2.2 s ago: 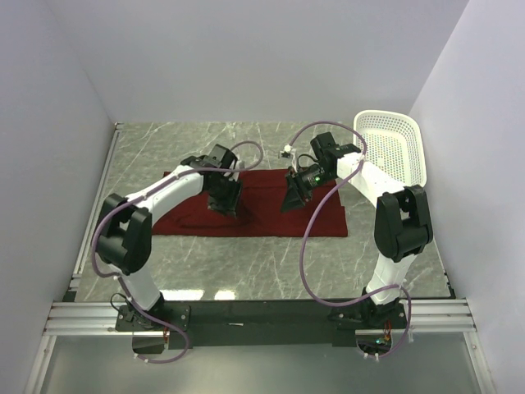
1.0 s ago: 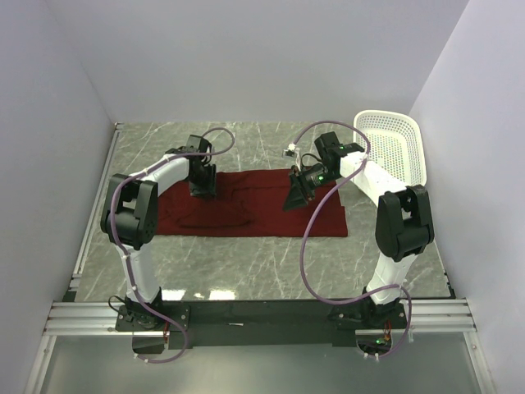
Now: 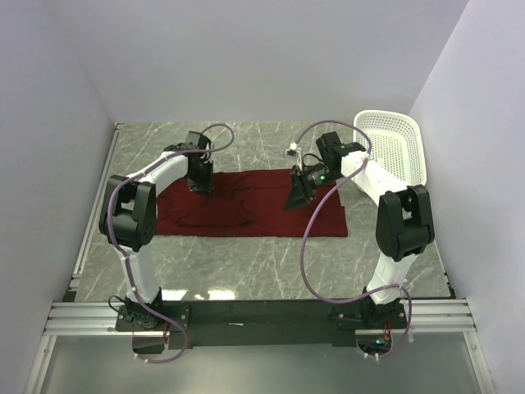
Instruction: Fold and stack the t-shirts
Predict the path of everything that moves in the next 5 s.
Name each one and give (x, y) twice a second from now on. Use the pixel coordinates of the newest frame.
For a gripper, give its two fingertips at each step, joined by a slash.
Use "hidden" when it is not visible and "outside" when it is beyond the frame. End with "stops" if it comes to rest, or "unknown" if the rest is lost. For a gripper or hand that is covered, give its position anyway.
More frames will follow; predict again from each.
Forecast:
robot's left gripper: (210, 195)/(210, 195) (206, 182)/(206, 182) (202, 162)/(202, 162) (199, 163)/(199, 163) (197, 157)/(197, 157) (196, 157)/(196, 157) (195, 153)/(197, 153) (201, 146)/(213, 146) (234, 170)/(244, 172) (233, 178)/(241, 180) (234, 179)/(241, 181)

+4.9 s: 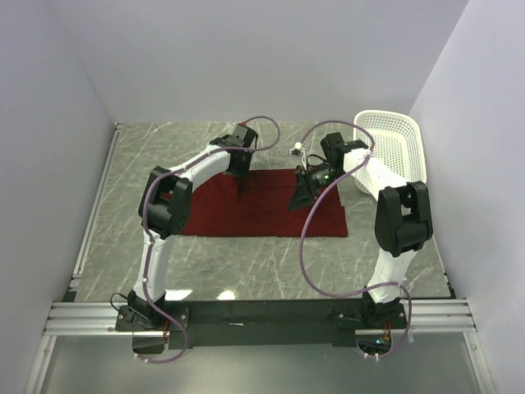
dark red t-shirt: (249, 203) (249, 203) (249, 203) (250, 202) (250, 202) (250, 202) (250, 202) (241, 199) (233, 194) stops
robot's left gripper: (235, 176)/(242, 178) (236, 180)/(239, 181) (239, 179)/(239, 179) (241, 172)/(251, 174) (230, 176)/(241, 175) (183, 227)/(192, 209) (179, 237)/(183, 226) (166, 214)/(166, 214) (148, 180)/(158, 167) (137, 192)/(152, 174) (138, 201)/(154, 183)
robot's right gripper: (288, 209)/(289, 204) (288, 208)/(290, 204) (289, 208)/(290, 204) (290, 208)/(291, 204) (291, 208)/(293, 203) (292, 206)/(294, 201) (292, 205)/(294, 200) (292, 205)/(294, 200) (293, 213)/(295, 206) (267, 262)/(268, 248) (264, 256)/(265, 253)

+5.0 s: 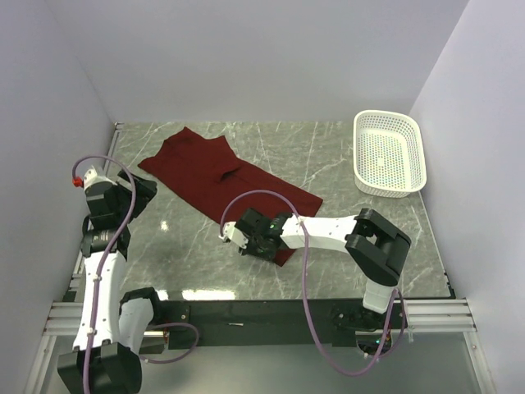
dark red t-shirt: (232, 192) (225, 213) (223, 222) (223, 222) (223, 222) (228, 221) (239, 218) (248, 216) (255, 215) stops
robot's left gripper: (138, 201)/(154, 183) (148, 209)/(163, 192) (155, 213)/(169, 197) (161, 213)/(175, 197) (162, 215)/(175, 200) (163, 215)/(176, 199) (168, 215)/(180, 200) (192, 190)/(203, 179) (205, 168)/(215, 161) (215, 154)/(215, 154) (197, 158)/(208, 150)
robot's right gripper: (264, 257)/(265, 252) (235, 286)/(235, 285) (242, 218)/(249, 207) (244, 194)/(257, 194) (235, 184)/(246, 186) (237, 189)/(238, 189) (269, 185)/(269, 185) (290, 175)/(296, 178) (293, 163)/(299, 166) (290, 166)/(295, 170) (289, 158)/(294, 162)

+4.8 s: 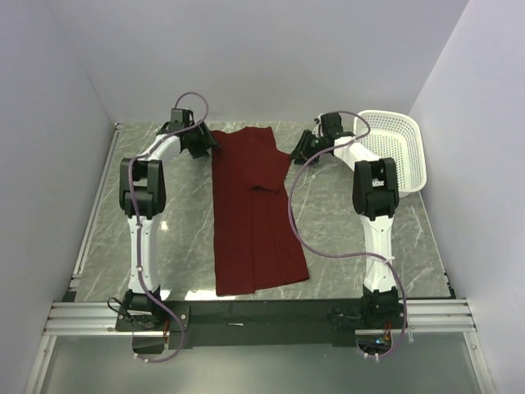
robot's left gripper: (208, 153)/(219, 146) (174, 145)/(188, 137) (165, 188)/(181, 180) (163, 196)/(180, 187) (164, 199)/(181, 191) (166, 201)/(182, 192) (167, 201)/(183, 192) (167, 201)/(183, 192) (167, 201)/(183, 192) (167, 201)/(183, 192) (170, 203)/(187, 194)
robot's right gripper: (288, 159)/(293, 163) (289, 156)/(293, 159) (289, 158)/(289, 158) (285, 154)/(285, 154) (260, 152)/(265, 154) (286, 151)/(296, 155) (285, 158)/(288, 159) (289, 160)/(289, 160) (266, 153)/(266, 153) (236, 161)/(246, 161) (255, 166)/(260, 164)

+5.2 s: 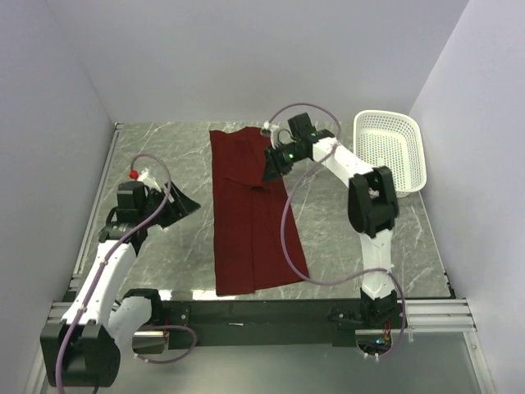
dark red t-shirt: (253, 213) (253, 213) (253, 213) (253, 213) (253, 213) (253, 213) (249, 196) (248, 184) (248, 177) stops
robot's left gripper: (184, 213)/(198, 205) (214, 250)/(226, 243) (213, 301)/(226, 290) (214, 296)/(225, 287) (220, 288)/(220, 288) (223, 286)/(223, 286) (220, 246)/(220, 246) (218, 182)/(218, 182) (216, 177)/(216, 177) (216, 172)/(216, 172) (213, 174)/(218, 165)
robot's right gripper: (262, 180)/(265, 178) (288, 217)/(294, 191) (297, 271)/(290, 243) (299, 274)/(289, 247) (306, 290)/(292, 268) (299, 276)/(297, 273) (287, 245)/(287, 245) (273, 175)/(273, 175) (271, 170)/(271, 170) (273, 168)/(273, 168) (271, 170)/(277, 161)

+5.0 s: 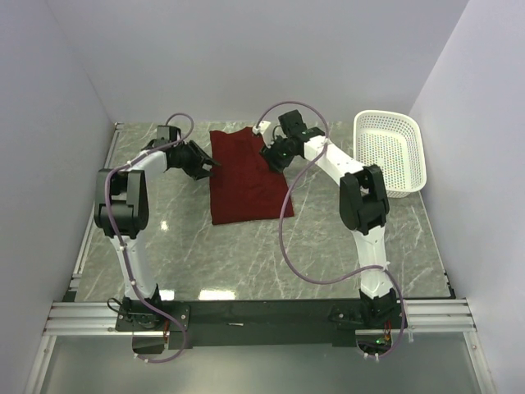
dark red t-shirt: (248, 177) (248, 177) (248, 177) (248, 179) (250, 186) (254, 190) (261, 194) (259, 186) (261, 182) (263, 179) (264, 177)
robot's left gripper: (213, 174)/(218, 165) (199, 167)/(208, 158) (208, 235)/(219, 226) (217, 223)/(221, 218) (218, 221)/(218, 221) (226, 257)/(226, 257) (230, 212)/(230, 212) (237, 161)/(237, 161) (239, 157)/(239, 157) (239, 154)/(240, 154) (229, 145)/(236, 138)
robot's right gripper: (271, 170)/(277, 161) (276, 179)/(280, 172) (285, 231)/(285, 210) (284, 215)/(285, 198) (284, 211)/(284, 210) (300, 256)/(300, 255) (300, 218)/(300, 218) (288, 170)/(288, 170) (295, 170)/(295, 170) (298, 166)/(299, 165) (305, 166)/(311, 163)

